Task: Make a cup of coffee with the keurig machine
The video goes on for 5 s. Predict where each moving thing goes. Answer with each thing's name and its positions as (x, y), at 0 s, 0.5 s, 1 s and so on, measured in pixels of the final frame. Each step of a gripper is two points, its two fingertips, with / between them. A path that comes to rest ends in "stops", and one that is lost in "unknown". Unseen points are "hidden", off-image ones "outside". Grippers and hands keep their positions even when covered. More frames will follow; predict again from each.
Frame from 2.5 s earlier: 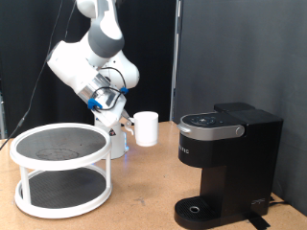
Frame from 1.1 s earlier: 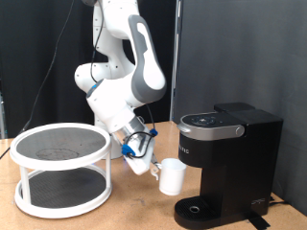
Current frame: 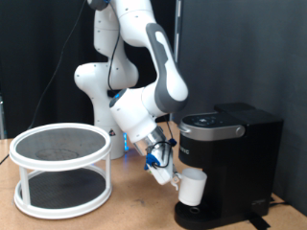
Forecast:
white mug: (191, 187) (194, 189) (194, 195) stops
gripper: (177, 178)/(177, 178) (179, 180)/(179, 180) (181, 179)/(181, 182) (171, 171)/(173, 181) (158, 159)/(161, 171) (159, 142)/(167, 153) (164, 119)/(173, 127) (167, 99)/(177, 104) (169, 79)/(179, 82) (178, 62)/(188, 64) (196, 34)/(207, 36)

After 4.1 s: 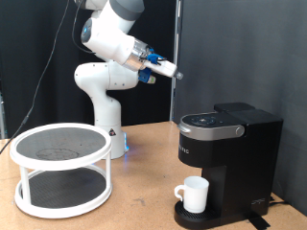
gripper: (170, 75)/(179, 78) (184, 53)/(194, 55) (195, 40)/(206, 43) (182, 63)/(196, 66) (176, 92)/(186, 99) (194, 71)/(206, 78) (195, 68)/(208, 78) (190, 76)/(202, 91) (168, 88)/(181, 103) (174, 101)/(189, 109) (185, 80)/(200, 86)

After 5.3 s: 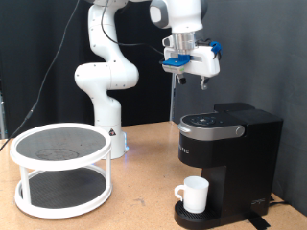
gripper: (185, 84)/(201, 88) (193, 76)/(210, 79) (197, 69)/(215, 76) (202, 71)/(221, 80) (201, 77)/(220, 89) (197, 82)/(216, 94) (196, 88)/(210, 99) (198, 99)/(202, 102) (198, 108)/(198, 108) (200, 117)/(200, 117) (200, 119)/(200, 119)

